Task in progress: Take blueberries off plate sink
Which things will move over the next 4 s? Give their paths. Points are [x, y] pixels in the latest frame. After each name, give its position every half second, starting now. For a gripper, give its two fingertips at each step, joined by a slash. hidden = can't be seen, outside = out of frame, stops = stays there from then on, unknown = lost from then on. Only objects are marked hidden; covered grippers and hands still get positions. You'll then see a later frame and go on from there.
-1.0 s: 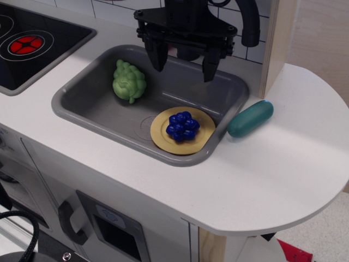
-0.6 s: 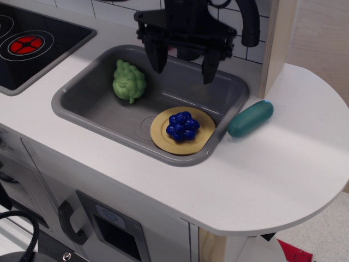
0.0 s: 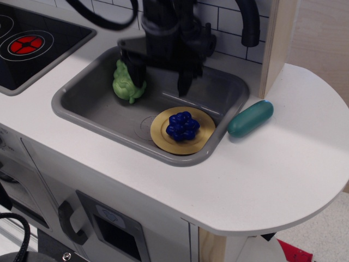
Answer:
blue toy blueberries: [183, 126] [183, 126] [184, 125] [186, 124] [183, 115] [160, 105] [133, 108] [123, 117] [121, 125]
black robot gripper: [139, 87]/[183, 96] [152, 112]/[193, 119] [159, 117]/[196, 124] [167, 122]/[198, 128] [168, 117]/[196, 121] [146, 108]/[172, 110] [118, 110]/[145, 113] [109, 109]/[141, 114] [107, 102]/[147, 109]

